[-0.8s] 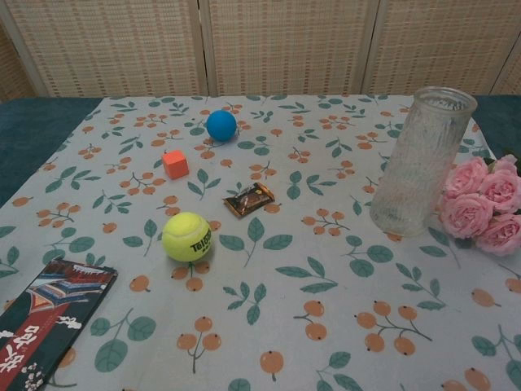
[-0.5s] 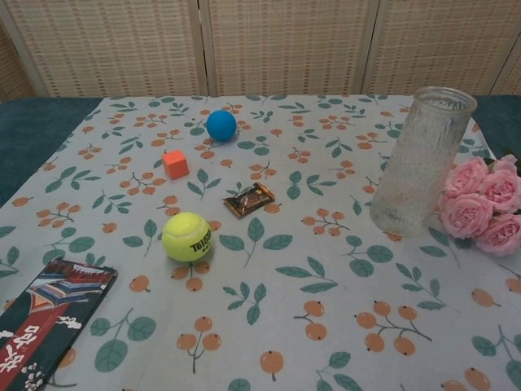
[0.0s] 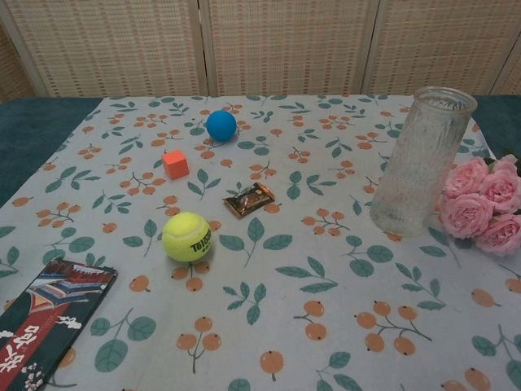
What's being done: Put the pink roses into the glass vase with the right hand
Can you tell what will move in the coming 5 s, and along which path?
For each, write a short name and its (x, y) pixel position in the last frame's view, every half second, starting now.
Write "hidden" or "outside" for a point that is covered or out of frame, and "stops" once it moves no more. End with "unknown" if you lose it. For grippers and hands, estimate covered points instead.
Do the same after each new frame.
pink rose bouquet: (485, 204) (486, 205) (490, 207) (494, 194) (501, 125) (510, 37) (505, 37) (501, 37) (496, 32) (486, 44) (471, 58)

